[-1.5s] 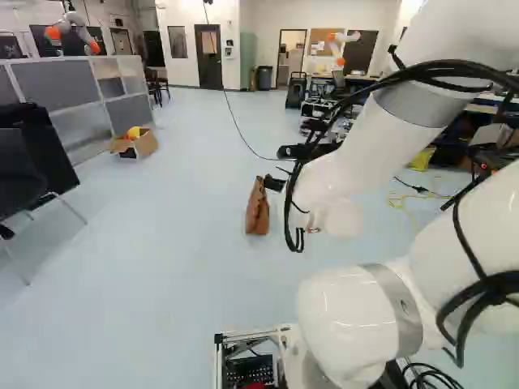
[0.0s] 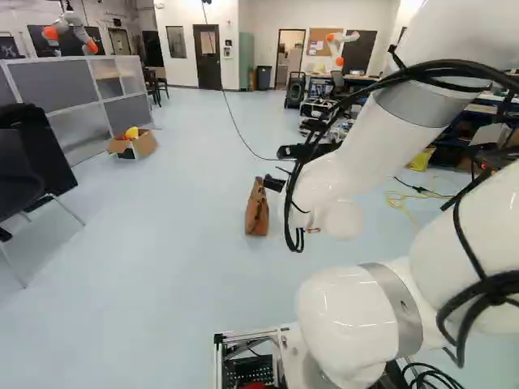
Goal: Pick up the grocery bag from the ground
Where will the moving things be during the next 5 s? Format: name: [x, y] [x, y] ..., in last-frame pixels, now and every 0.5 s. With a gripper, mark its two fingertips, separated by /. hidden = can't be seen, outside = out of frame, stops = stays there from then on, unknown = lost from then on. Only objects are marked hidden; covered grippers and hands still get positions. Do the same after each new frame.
brown paper grocery bag: [257, 209] [260, 221] [264, 232] [266, 250] [267, 259] stops
robot's right gripper: [267, 177]/[303, 176] [267, 177]/[303, 176] [267, 177]/[303, 176] [267, 177]/[303, 176] [266, 172]/[299, 171] [264, 180]/[296, 178] [262, 188]/[293, 187] [257, 196]/[285, 195] [255, 215]/[282, 212] [257, 234]/[283, 231] [255, 238]/[280, 235]

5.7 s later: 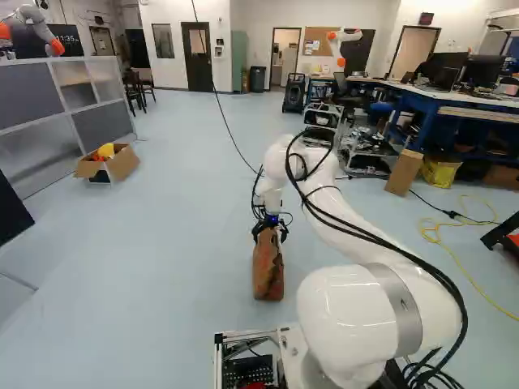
brown paper grocery bag: [268, 261] [268, 261] [268, 262] [268, 263] [270, 262] [271, 256] [271, 245] [275, 232] [282, 218] [288, 203] [287, 182]
robot's right gripper: [257, 244]/[280, 243] [260, 250]/[282, 250] [260, 251]/[282, 251] [268, 253]/[275, 253] [271, 253]/[271, 253] [272, 245]/[272, 245] [272, 234]/[272, 234] [274, 225]/[274, 225] [280, 212]/[281, 212] [288, 195]/[289, 195] [293, 173]/[294, 173]

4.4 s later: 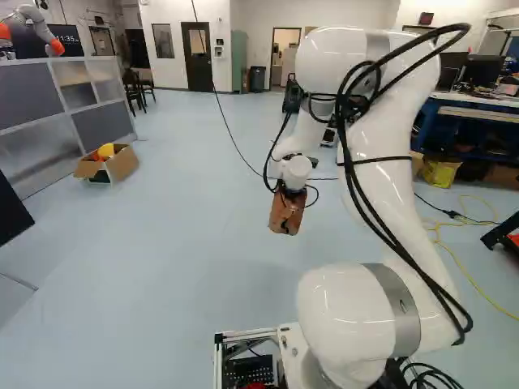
brown paper grocery bag: [288, 207] [287, 186] [287, 165] [286, 148] [283, 153] [278, 162] [272, 170] stops
robot's right gripper: [287, 199]/[287, 199] [293, 178]/[294, 178] [295, 153]/[296, 153] [295, 151]/[296, 152] [293, 156]/[294, 156] [287, 165]/[289, 165] [284, 173]/[285, 173] stops

